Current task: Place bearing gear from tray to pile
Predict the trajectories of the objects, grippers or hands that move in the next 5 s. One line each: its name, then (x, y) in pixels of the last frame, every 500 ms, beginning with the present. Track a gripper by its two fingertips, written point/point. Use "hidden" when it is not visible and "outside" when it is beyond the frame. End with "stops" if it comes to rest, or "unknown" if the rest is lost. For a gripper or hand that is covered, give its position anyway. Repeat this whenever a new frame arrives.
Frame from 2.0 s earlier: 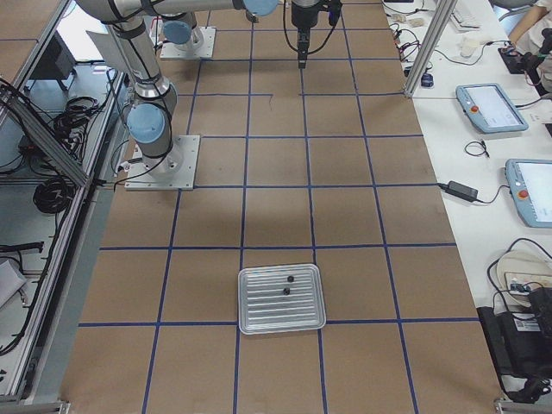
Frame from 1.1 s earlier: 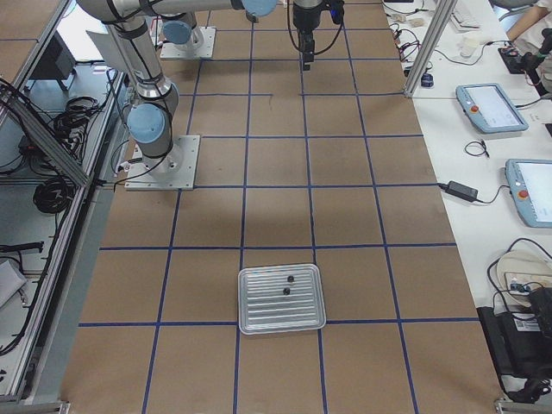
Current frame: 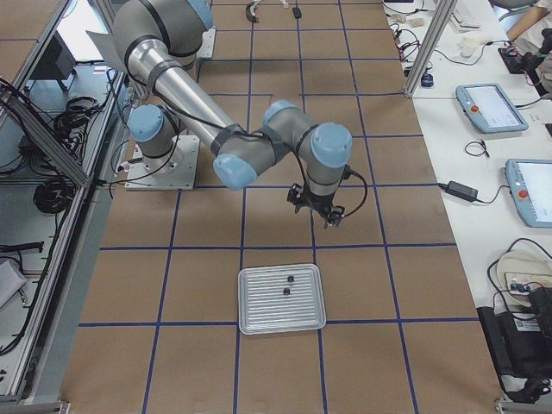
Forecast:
small black bearing gear: (286, 292) (286, 292) (286, 292) (286, 292) (286, 292) (286, 292) (286, 292) (297, 249) (311, 189) (325, 129) (316, 114)
robot's right gripper: (300, 201)/(326, 216) (288, 268)/(313, 279) (282, 283)/(304, 292) (280, 283)/(300, 292) (283, 287)/(295, 293) (285, 289)/(293, 292) (286, 290)/(292, 293) (293, 272)/(300, 275) (313, 197)/(320, 201) (323, 121)/(327, 125) (313, 83)/(316, 87)

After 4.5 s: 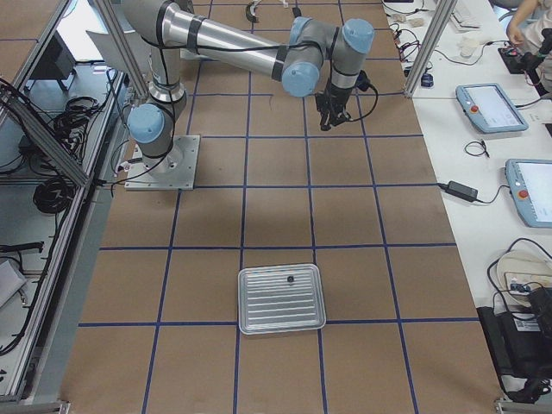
small black bearing gear: (325, 129) (316, 114) (307, 99) (300, 89) hidden hidden hidden (298, 90) stops
robot's left gripper: outside outside outside outside outside/(296, 2) (306, 28)/(306, 40) (305, 61)/(303, 72) (301, 74)/(298, 85) (298, 78)/(294, 90) (297, 81)/(294, 90) (297, 83)/(294, 91)
robot's right gripper: (323, 120)/(327, 124) (313, 83)/(315, 87) (302, 84)/(303, 88) (306, 83)/(311, 92) (315, 104)/(327, 118) (311, 168)/(329, 181) (295, 232)/(315, 245) (282, 269)/(300, 282) (280, 280)/(295, 291) (283, 280)/(294, 289) (284, 278)/(295, 287)

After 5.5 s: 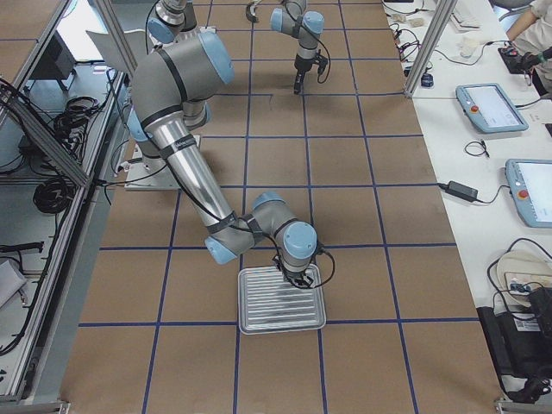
small black bearing gear: hidden hidden hidden (307, 117) (303, 101) (299, 86) (298, 88) stops
robot's left gripper: (297, 86)/(295, 91) (299, 81)/(299, 84) (308, 43)/(308, 46) (301, 4)/(300, 7) outside outside (274, 3)/(274, 4) (276, 2)/(276, 6) outside/(286, 1) (304, 16)/(301, 25) (306, 49)/(302, 60)
robot's right gripper: (286, 276)/(295, 283) (292, 267)/(298, 271) (300, 193)/(306, 198) (304, 119)/(308, 123) (306, 89)/(308, 93) (298, 82)/(300, 86) (302, 77)/(304, 84) (310, 60)/(315, 73) (306, 49)/(310, 67) (305, 56)/(308, 74) (312, 57)/(314, 74)

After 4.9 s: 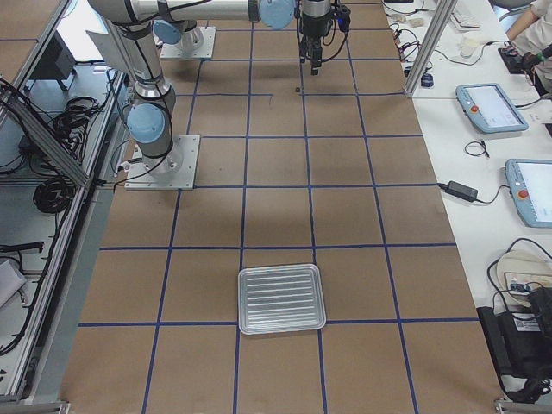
robot's left gripper: (306, 44)/(303, 55) (303, 68)/(298, 79) (301, 77)/(296, 87) (299, 81)/(296, 89) (299, 82)/(295, 89) (297, 86)/(295, 90) (301, 78)/(300, 81) (312, 34)/(311, 37) (297, 6)/(297, 8) (281, 1)/(281, 2) (278, 3)/(278, 5)
robot's right gripper: (310, 57)/(314, 74) (317, 52)/(318, 70) stops

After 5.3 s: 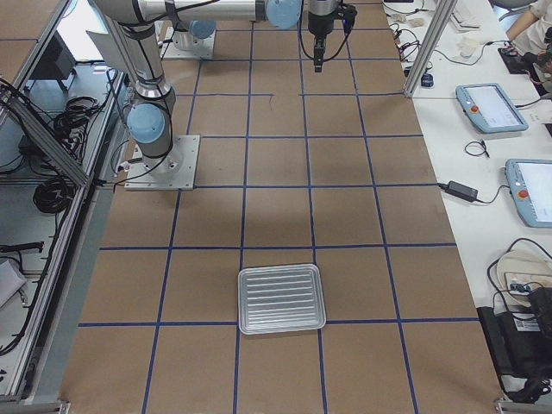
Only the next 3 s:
robot's left gripper: (276, 5)/(276, 6) (275, 5)/(275, 7) (276, 6)/(276, 8) outside/(281, 4) outside outside outside

